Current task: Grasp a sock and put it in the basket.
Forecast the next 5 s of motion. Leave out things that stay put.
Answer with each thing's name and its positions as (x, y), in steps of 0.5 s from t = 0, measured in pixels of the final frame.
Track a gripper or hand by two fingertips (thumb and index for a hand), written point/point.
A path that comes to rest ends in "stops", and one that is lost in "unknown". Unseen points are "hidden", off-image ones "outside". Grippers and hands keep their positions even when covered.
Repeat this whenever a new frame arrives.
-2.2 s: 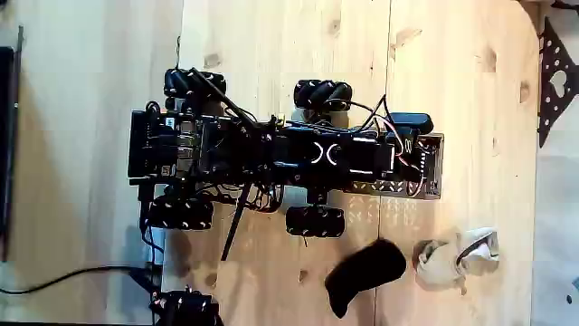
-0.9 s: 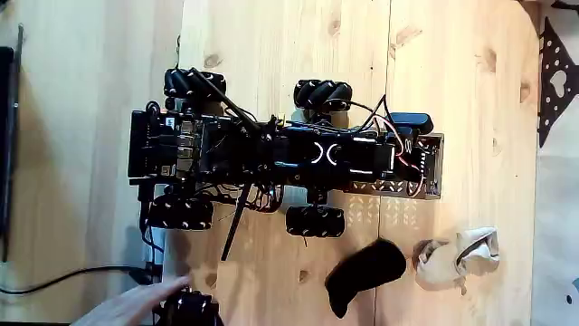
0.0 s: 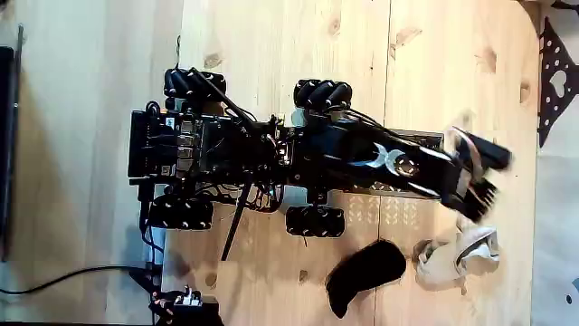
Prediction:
gripper: (476, 208)/(476, 209) (510, 260)/(511, 261) (480, 274)/(480, 274) (477, 310)/(477, 310) (469, 324)/outside (428, 313)/outside (408, 283)/(439, 324) (391, 280)/(428, 317) (376, 277)/(414, 310) (374, 272)/(414, 304) (374, 278)/(412, 313)

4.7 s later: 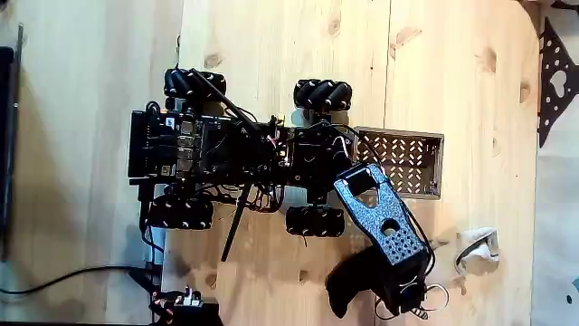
black sock: (364, 273) (356, 264) (356, 264) (355, 264) (355, 265) (352, 264) (356, 269) (362, 273) (360, 258) stops
gripper: (377, 279)/(418, 312) (369, 265)/(399, 300) (368, 264)/(393, 302) (354, 251)/(373, 291) (352, 252)/(374, 299) (353, 256)/(363, 276) (352, 260)/(352, 260) (368, 277)/(368, 277) (384, 282)/(385, 282) (393, 288)/(393, 289) (390, 278)/(416, 315)

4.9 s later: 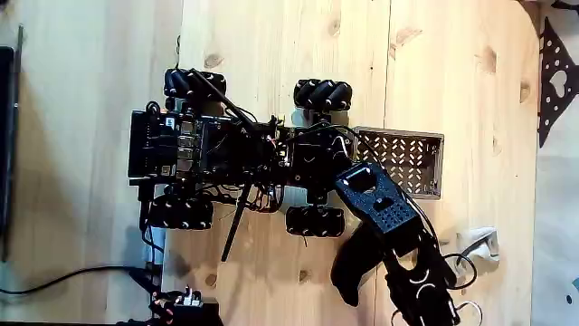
black sock: (362, 256) (362, 258) (361, 260) (361, 262) (354, 271) (352, 279) (350, 283) (354, 289) (355, 278) (358, 258) (374, 237)
human hand: outside outside outside (61, 324)/(74, 321) (54, 324)/(68, 315) (52, 323)/(68, 307) (45, 324)/(63, 307) (40, 324)/(58, 316) outside outside outside
gripper: (392, 280)/(415, 311) (373, 269)/(400, 302) (357, 263)/(384, 294) (350, 267)/(366, 283) (347, 285)/(348, 285) (349, 295)/(370, 315) (346, 297)/(350, 299) (348, 298)/(348, 298) (352, 280)/(352, 280) (353, 253)/(353, 253) (376, 236)/(377, 236)

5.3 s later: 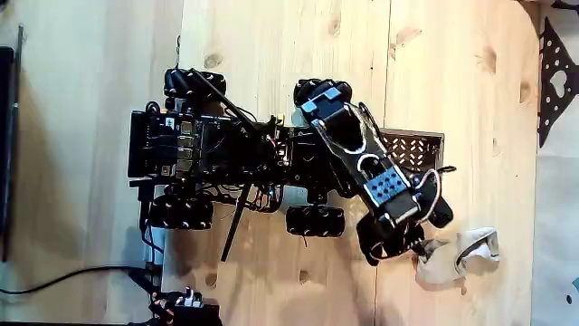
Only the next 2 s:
black sock: (385, 233) (407, 216) (426, 190) (442, 170) (438, 174)
gripper: (391, 236)/(391, 236) (414, 221)/(415, 221) (430, 184)/(430, 184) (444, 168)/(444, 168) (448, 175)/(449, 175)

